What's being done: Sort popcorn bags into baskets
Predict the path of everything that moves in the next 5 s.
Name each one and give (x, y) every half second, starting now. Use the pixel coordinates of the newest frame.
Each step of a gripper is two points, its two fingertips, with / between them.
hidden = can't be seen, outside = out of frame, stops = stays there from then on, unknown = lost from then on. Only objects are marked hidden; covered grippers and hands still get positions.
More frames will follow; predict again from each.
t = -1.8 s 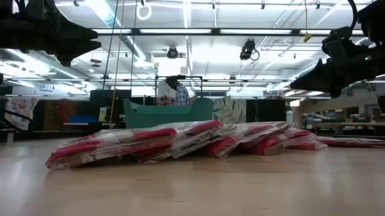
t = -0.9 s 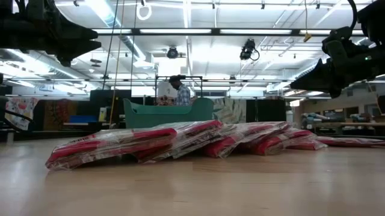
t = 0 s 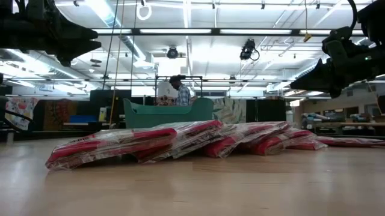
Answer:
robot's left gripper: (102, 44)/(99, 35) (102, 44)/(99, 35) (102, 44)/(99, 35) (102, 44)/(100, 35) (102, 43)/(99, 30) (100, 29)/(96, 11) (98, 20)/(92, 1) (87, 8)/outside outside outside outside
robot's right gripper: (290, 87)/(290, 87) (290, 87)/(290, 87) (290, 87)/(290, 87) (290, 87)/(290, 87) (290, 87)/(290, 87) (290, 87)/(290, 87) (288, 81)/(289, 82) (292, 38)/(292, 40) (290, 2)/(290, 4) outside (262, 23)/(262, 24)

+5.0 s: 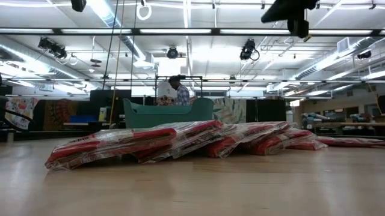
red popcorn bag: (265, 130) (265, 130) (265, 130) (265, 130) (266, 130) (266, 129) (268, 123) (258, 91) (245, 52) (229, 29) (224, 23)
robot's left gripper: outside outside outside outside outside outside outside (139, 27)/(144, 12) (138, 66)/(146, 57) (123, 87)/(133, 85) (114, 105)/(123, 103)
robot's right gripper: (262, 23)/(262, 24) (289, 77)/(293, 85) (275, 100)/(282, 110) (275, 119)/(283, 129) (275, 126)/(283, 139) (276, 134)/(278, 138) (279, 122)/(279, 122) (277, 80)/(277, 81) (264, 42)/(264, 43) (250, 21)/(250, 22) (248, 18)/(248, 19)

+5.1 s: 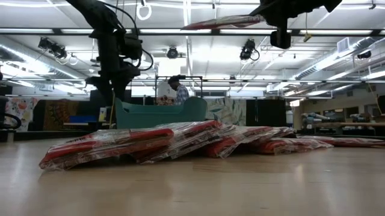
teal plastic basket: (161, 118) (167, 117) (172, 117) (177, 117) stops
red popcorn bag: (223, 23) (222, 24) (221, 25) (216, 32) (195, 59) (178, 87) (182, 110) hidden hidden hidden hidden
robot's left gripper: (111, 105)/(120, 104) (113, 103)/(123, 99) (117, 96)/(127, 89) (122, 64)/(131, 56) (134, 14)/outside (134, 2)/outside (134, 2)/outside (134, 5)/outside (135, 12)/outside stops
robot's right gripper: (248, 17)/(248, 18) (248, 14)/(248, 15) (247, 17)/(247, 18) (234, 21)/(234, 22) (203, 52)/(204, 53) (191, 74)/(191, 75) (188, 98)/(190, 101) (207, 63)/(210, 69) (246, 47)/(248, 53) (282, 80)/(285, 84) (291, 118)/(295, 121)

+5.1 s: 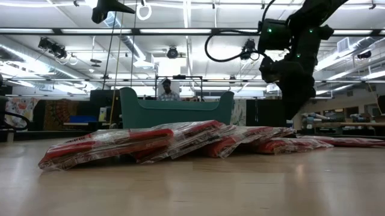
teal plastic basket: (177, 117) (177, 117) (177, 117) (177, 117) (177, 117) (177, 117) (173, 117) (169, 117) stops
red popcorn bag: (298, 143) (298, 143) (298, 143) (298, 143) (297, 141) (295, 136) (258, 100) (221, 63) (184, 64) (166, 80) hidden
robot's left gripper: (136, 13)/outside (136, 13)/outside (136, 13)/outside (136, 13)/outside (136, 13)/outside (136, 13)/outside (136, 13)/outside (138, 16)/(142, 2) (141, 11)/outside outside outside
robot's right gripper: (285, 118)/(288, 120) (298, 135)/(303, 139) (299, 136)/(305, 141) (308, 144)/(314, 150) (305, 147)/(307, 148) (305, 128)/(306, 128) (274, 72)/(274, 72) (243, 45)/(243, 45) (204, 55)/(204, 55) (191, 80)/(191, 80) (189, 96)/(187, 95)

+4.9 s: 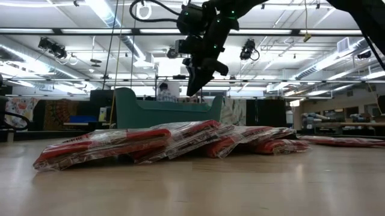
teal plastic basket: (168, 117) (168, 117) (186, 117) (203, 117) (206, 117) (206, 117) (206, 117) (202, 117) stops
robot's left gripper: outside outside (135, 16)/(140, 2) (138, 21)/(144, 7) (144, 47)/(152, 36) (166, 85)/(175, 76) (176, 105)/(184, 102) (171, 109)/(178, 108) (178, 62)/(184, 56) (169, 5)/outside outside
robot's right gripper: (190, 96)/(189, 96) (194, 85)/(193, 83) (227, 101)/(228, 101) (258, 94)/(259, 96) (246, 53)/(248, 56) (256, 36)/(258, 41) (257, 30)/(259, 35) (271, 24)/(273, 29) (266, 37)/(270, 47) (279, 103)/(288, 113) (265, 123)/(276, 136)

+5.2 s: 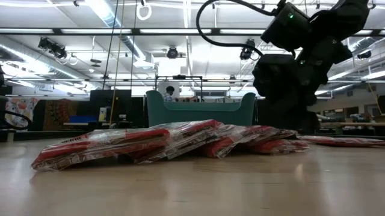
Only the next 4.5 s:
red popcorn bag: (256, 136) (253, 132) (248, 101) (218, 47) hidden hidden hidden hidden hidden hidden
red popcorn bag: (100, 148) (90, 149) (80, 149) (72, 151) stops
red popcorn bag: (175, 140) (170, 140) (165, 140) (162, 143) stops
robot's left gripper: outside outside outside outside outside outside (144, 9)/outside (145, 20)/(148, 7) (145, 20)/(148, 7) (116, 12)/outside
robot's right gripper: (260, 132)/(270, 144) (268, 138)/(269, 139) (278, 92)/(278, 93) (236, 46)/(236, 47) (223, 83)/(223, 82) (229, 87)/(231, 86) (231, 57)/(233, 61) (274, 67)/(275, 70) (287, 77)/(290, 79) (293, 85)/(298, 89)

